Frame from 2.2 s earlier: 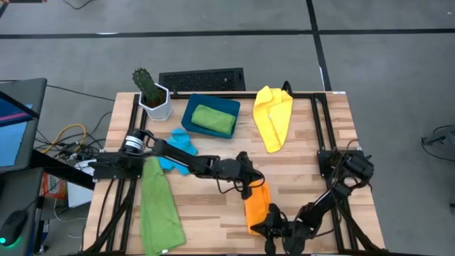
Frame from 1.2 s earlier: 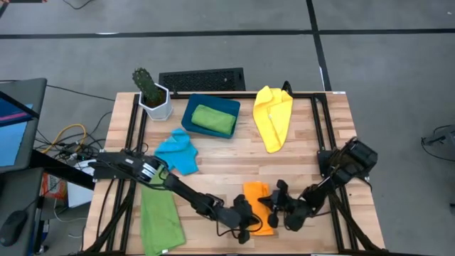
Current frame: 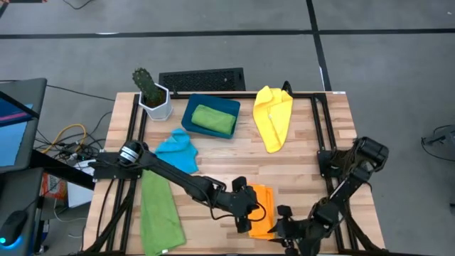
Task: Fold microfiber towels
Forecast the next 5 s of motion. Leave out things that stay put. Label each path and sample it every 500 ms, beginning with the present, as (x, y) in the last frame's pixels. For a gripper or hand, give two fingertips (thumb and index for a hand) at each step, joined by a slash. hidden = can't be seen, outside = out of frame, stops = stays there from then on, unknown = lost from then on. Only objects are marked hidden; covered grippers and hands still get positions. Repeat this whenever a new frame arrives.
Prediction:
orange microfiber towel: (261, 211) (261, 211) (260, 211) (260, 211) (261, 211) (261, 211) (261, 211) (260, 212) (256, 203) (248, 181) (233, 136)
robot's left gripper: (258, 208)/(258, 208) (258, 208)/(258, 208) (257, 208)/(257, 208) (257, 207)/(257, 207) (257, 207)/(257, 207) (257, 207)/(257, 207) (256, 212)/(256, 212) (254, 213)/(254, 213) (251, 204)/(251, 204) (223, 170)/(223, 170) (182, 132)/(182, 132)
robot's right gripper: (270, 241)/(269, 232) (274, 238)/(274, 229) (272, 235)/(272, 227) (272, 234)/(272, 227) (273, 233)/(273, 233) (282, 234)/(283, 231) (270, 226)/(278, 219) (266, 216)/(275, 211) (267, 213)/(272, 210) (255, 192)/(255, 191) (236, 128)/(236, 128)

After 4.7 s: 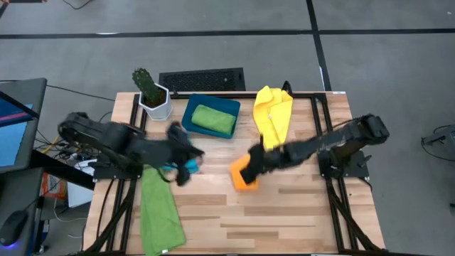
orange microfiber towel: (245, 173) (225, 111) (212, 111) (213, 113) (217, 115) stops
human hand: outside outside outside outside outside (244, 250)/(235, 233) (239, 251)/(231, 236) (221, 255)/(218, 246) (221, 255)/(221, 247) (225, 255)/(227, 247) (221, 255)/(215, 250)
robot's left gripper: (204, 152)/(204, 152) (177, 123)/(177, 123) (174, 114)/(174, 114) stops
robot's right gripper: (246, 169)/(247, 169) (230, 109)/(230, 108) (211, 110)/(211, 110) (221, 116)/(221, 116) (220, 114)/(220, 114) (218, 112)/(216, 107) (214, 100)/(215, 91) (202, 112)/(201, 101) (206, 114)/(206, 105) (210, 113)/(211, 106) (204, 109)/(204, 108)

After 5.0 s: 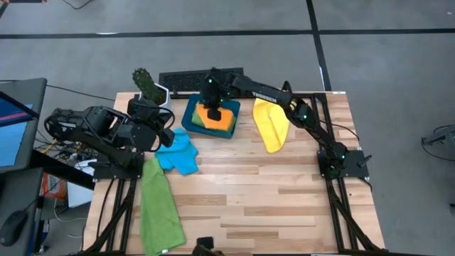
orange microfiber towel: (215, 117) (205, 114) (209, 114) (203, 117) (203, 117) (203, 117) (203, 116) (203, 114) (213, 119) (218, 115) (218, 114)
human hand: (221, 255)/(215, 250) (232, 255)/(223, 246) (243, 254)/(232, 240) outside outside (228, 255)/(231, 248) (227, 255)/(227, 249) (226, 255)/(225, 250) outside (264, 253)/(254, 238) outside
robot's left gripper: (172, 114)/(172, 114) (172, 114)/(172, 114) (171, 112)/(171, 112) (180, 124)/(180, 124) (189, 113)/(189, 113) (187, 110)/(187, 110) stops
robot's right gripper: (204, 109)/(204, 108) (203, 109)/(203, 106) (216, 101)/(217, 95) (223, 108)/(224, 103) (211, 111)/(213, 104) (213, 116)/(214, 109) (213, 120)/(213, 113) (212, 108)/(212, 107) (231, 117)/(231, 117) (232, 102)/(233, 99) (209, 106)/(209, 102)

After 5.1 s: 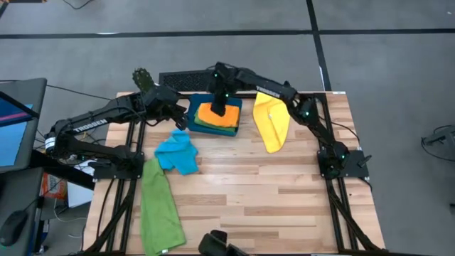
yellow microfiber towel: (272, 117) (272, 117) (272, 117) (272, 117) (272, 117) (272, 117) (272, 117) (269, 116) (259, 126) (255, 133) (252, 137)
robot's left gripper: (186, 109)/(186, 109) (208, 103)/(208, 103) (211, 114)/(211, 114) (209, 104)/(209, 104) (199, 94)/(199, 95) (199, 109)/(203, 115) (200, 118)/(204, 123) (206, 124)/(209, 130) (229, 139)/(230, 147) (241, 154)/(239, 163) (239, 158)/(236, 168)
robot's right gripper: (211, 109)/(212, 106) (230, 94)/(230, 94) (232, 112)/(232, 111) (233, 109)/(233, 109) (249, 93)/(250, 92) (267, 141)/(269, 138) (269, 152)/(271, 145) (261, 151)/(261, 150) (244, 158)/(244, 158) (240, 163)/(240, 163) (239, 167)/(239, 166)

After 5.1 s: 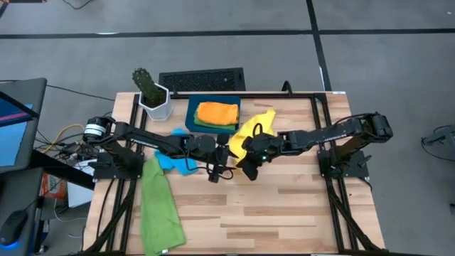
yellow microfiber towel: (251, 138) (250, 140) (248, 142) (246, 149) (243, 155) (242, 159) (242, 155) (255, 144) (251, 157) (247, 170) (244, 177)
robot's left gripper: (239, 158)/(236, 168) (240, 158)/(238, 166) (234, 167)/(234, 167) (227, 177)/(227, 177) (224, 180)/(224, 181) (224, 178)/(224, 178) (222, 164)/(222, 164) (223, 124)/(223, 124) (221, 108)/(221, 108) (221, 180)/(221, 180) (218, 214)/(218, 214)
robot's right gripper: (237, 166)/(237, 166) (235, 167)/(235, 166) (246, 156)/(247, 155) (243, 153)/(243, 148) (239, 155)/(238, 149) (243, 151)/(243, 151) (276, 137)/(276, 137) (295, 102)/(295, 102) (296, 100)/(296, 100) (285, 178)/(285, 178) (281, 211)/(281, 211)

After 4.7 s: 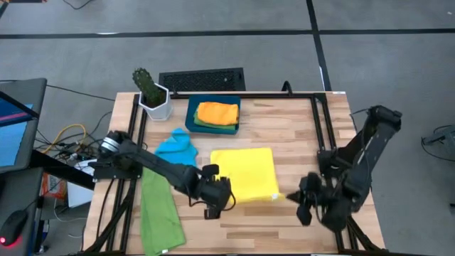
robot's left gripper: (222, 194)/(222, 194) (219, 209)/(219, 209) (216, 187)/(216, 187) (215, 180)/(215, 180) (220, 172)/(220, 172) (215, 168)/(216, 170) (211, 167)/(217, 174) (210, 162)/(216, 168) (209, 157)/(215, 163) (228, 163)/(232, 169) (224, 161)/(224, 162)
robot's right gripper: (286, 196)/(286, 196) (281, 198)/(281, 198) (271, 172)/(271, 172) (267, 160)/(267, 160) (269, 161)/(269, 161) (269, 160)/(269, 159) (269, 159)/(269, 158) (269, 157)/(269, 156) (269, 154)/(272, 150) (261, 155)/(262, 151) (263, 157)/(264, 156)

